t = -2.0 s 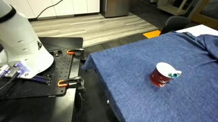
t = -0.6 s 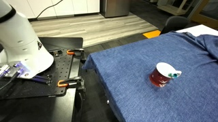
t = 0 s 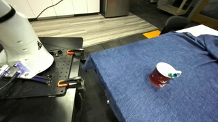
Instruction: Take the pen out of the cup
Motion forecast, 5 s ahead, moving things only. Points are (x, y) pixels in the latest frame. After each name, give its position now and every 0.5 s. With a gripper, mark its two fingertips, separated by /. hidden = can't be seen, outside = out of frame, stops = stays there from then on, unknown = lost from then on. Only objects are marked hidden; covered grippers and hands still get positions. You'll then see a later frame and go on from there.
gripper: outside/(140, 3) (159, 4)/(138, 7) (152, 11)/(134, 12) (151, 11)/(128, 16) (162, 5)/(132, 14) (162, 7)/(132, 16) (172, 3)/(138, 14) (188, 2)/(150, 15) (175, 27)/(146, 34) (168, 41)/(143, 46) (172, 47)/(147, 50)

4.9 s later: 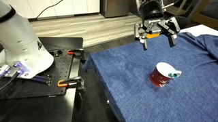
green-capped marker pen: (166, 76) (166, 76) (166, 76) (166, 76) (166, 76) (166, 76) (166, 76) (167, 76) (168, 75) (170, 70) (175, 59)
gripper: (171, 46)/(147, 50) (172, 48)/(148, 51) (176, 54)/(154, 56) (181, 62)/(161, 63) (178, 69)/(162, 69) (178, 71)/(165, 72) (179, 72)/(168, 72) (178, 74)/(167, 75) (176, 76)/(172, 76) (177, 73)/(173, 73) (183, 60)/(179, 60)

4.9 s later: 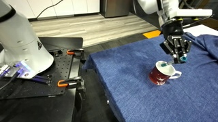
green-capped marker pen: (174, 62) (184, 43) (192, 33) (197, 28) (195, 26) (193, 25) (177, 27) (164, 31) (159, 38) (155, 43) (152, 50)
gripper: (182, 62)/(177, 63) (193, 41)/(188, 42) (202, 32)/(197, 33) (208, 27)/(204, 28) (213, 23)/(212, 24) (204, 23)/(205, 24) (186, 26)/(186, 28) (170, 30)/(171, 32) (165, 38)/(166, 40) (161, 44)/(162, 46) (159, 43)/(161, 48)

